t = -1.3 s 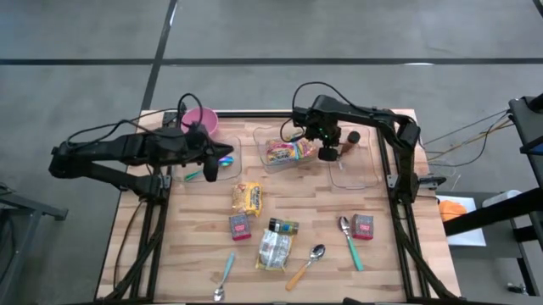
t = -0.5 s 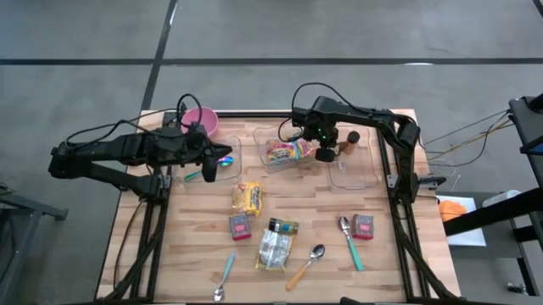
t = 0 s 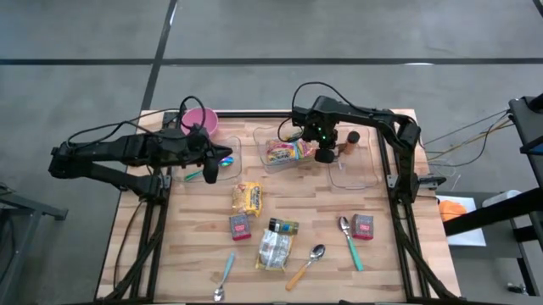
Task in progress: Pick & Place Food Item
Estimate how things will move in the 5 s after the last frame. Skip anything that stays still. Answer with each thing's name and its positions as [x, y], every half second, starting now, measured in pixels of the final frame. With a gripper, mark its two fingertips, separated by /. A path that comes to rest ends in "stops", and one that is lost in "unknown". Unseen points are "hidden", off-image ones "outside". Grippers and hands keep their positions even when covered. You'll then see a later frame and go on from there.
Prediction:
robot's left gripper: [232, 150]/[233, 152] [232, 150]/[233, 152] [233, 151]/[234, 153] [234, 154]/[235, 156] [235, 158]/[235, 159] [234, 167]/[234, 169] [234, 170]/[234, 172] stops
robot's right gripper: [330, 148]/[330, 148] [332, 153]/[334, 144] [334, 150]/[339, 140] [337, 178]/[345, 169] [346, 196]/[356, 191] [348, 228]/[360, 227] [354, 232]/[366, 231] [350, 226]/[362, 226] [355, 229]/[367, 229] [353, 230]/[377, 231] [352, 226]/[372, 228]

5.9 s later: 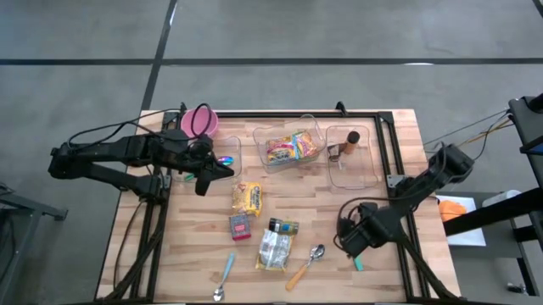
spice tin with red lid: [362, 226] [362, 226] [362, 226] [362, 226] [361, 224] [360, 223] [356, 221] [346, 207] [321, 201] [297, 210] [288, 213]
robot's left gripper: [234, 172]/[234, 174] [234, 173]/[234, 175] [234, 173]/[234, 174] [234, 173]/[234, 175] [234, 173]/[234, 175] [234, 174]/[234, 175] [233, 175]/[234, 177] [234, 171]/[235, 172] [256, 176]/[256, 176] [263, 193]/[263, 194] [267, 200]/[269, 201]
robot's right gripper: [356, 232]/[376, 234] [354, 230]/[374, 232] [356, 229]/[375, 230] [353, 224]/[372, 226] [352, 224]/[371, 225] [352, 223]/[369, 224] [350, 227]/[366, 224] [346, 221]/[360, 208] [331, 213]/[336, 194] [310, 218]/[304, 197] [301, 217]/[292, 197]

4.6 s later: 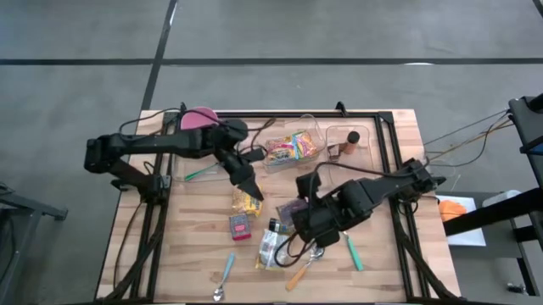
spice tin with red lid: [292, 213] [288, 213] [286, 213] [286, 214] [286, 214] [286, 214] [287, 215] [282, 212] stops
robot's left gripper: [261, 199]/[262, 200] [269, 200]/[271, 201] [270, 202]/[271, 203] [272, 201]/[272, 203] [271, 208]/[266, 210] [281, 198]/[279, 203] [274, 203]/[275, 207] [273, 210]/[278, 211] stops
robot's right gripper: [306, 218]/[300, 197] [301, 217]/[292, 198] [301, 219]/[292, 199] [300, 219]/[293, 199] [300, 219]/[293, 199] [300, 219]/[293, 199] [301, 221]/[293, 201] [295, 214]/[287, 195] [292, 215]/[284, 196] [292, 216]/[283, 196] [290, 216]/[284, 190]

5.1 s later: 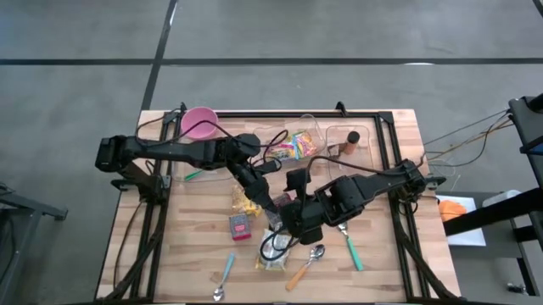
spice tin with red lid: [280, 209] [274, 188] [268, 159] [252, 143] [243, 139] [249, 143] [251, 144] [250, 144] [264, 144] [288, 143] [312, 146]
robot's left gripper: [275, 211]/[276, 213] [271, 190]/[270, 193] [266, 161]/[264, 166] [252, 140]/[245, 150] [246, 138]/[238, 149] [252, 139]/[244, 150] [252, 144]/[243, 155] [252, 145]/[244, 156] [258, 144]/[241, 161] [253, 135]/[239, 151] [237, 132]/[221, 149]
robot's right gripper: [289, 215]/[285, 189] [288, 202]/[293, 179] [281, 177]/[298, 160] [262, 156]/[280, 139] [253, 144]/[271, 128] [248, 143]/[264, 126] [242, 147]/[257, 130] [244, 144]/[251, 135] [246, 147]/[253, 137] [272, 141]/[281, 134] [306, 144]/[315, 139]

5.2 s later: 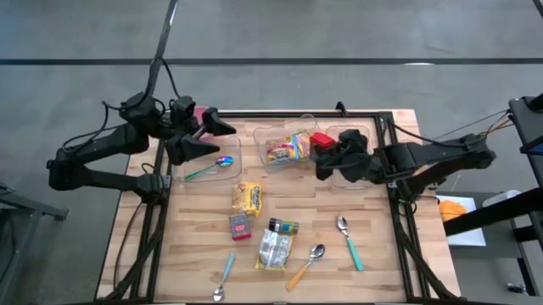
spice tin with red lid: [322, 149] [336, 156] [346, 162] [341, 164] [339, 162] [339, 163] [339, 163] [338, 165] stops
robot's left gripper: [236, 132]/[220, 150] [237, 132]/[221, 147] [238, 128]/[225, 143] [239, 128]/[227, 142] [239, 128]/[228, 141] [239, 128]/[228, 141] [239, 127]/[228, 141] [239, 127]/[228, 141] [240, 135]/[232, 146] [238, 147]/[234, 156] [231, 167]/[234, 175]
robot's right gripper: [316, 147]/[323, 143] [339, 154]/[346, 152] [341, 160]/[348, 158] [335, 161]/[342, 159] [335, 160]/[342, 159] [335, 161]/[343, 160] [335, 161]/[342, 160] [331, 164]/[346, 161] [330, 162]/[346, 156] [330, 163]/[345, 156] [336, 189]/[353, 178]

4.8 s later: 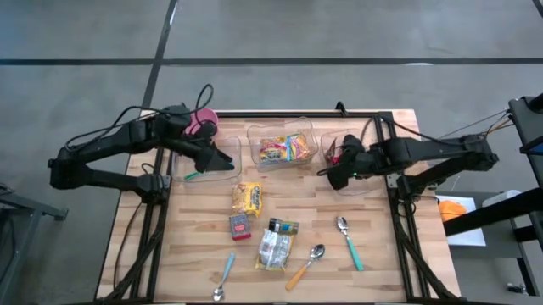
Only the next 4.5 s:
spoon with teal handle: [350, 243] [350, 243] [350, 243] [350, 243] [350, 243] [347, 243] [343, 244] [329, 235] [302, 212] [286, 198]
robot's left gripper: [231, 161]/[234, 169] [232, 176]/[227, 188] [239, 169]/[231, 183] [241, 172]/[234, 185] [247, 171]/[242, 185] [250, 170]/[246, 189] [252, 174]/[249, 191] [254, 175]/[251, 186] [257, 174]/[253, 184] [258, 173]/[253, 185]
robot's right gripper: [332, 175]/[348, 167] [336, 213]/[352, 200] [340, 243]/[356, 233] [342, 246]/[356, 238] [343, 244]/[352, 240] [344, 245]/[352, 241] [349, 243]/[350, 243] [331, 240]/[332, 239] [299, 208]/[300, 207] [282, 191]/[282, 190]

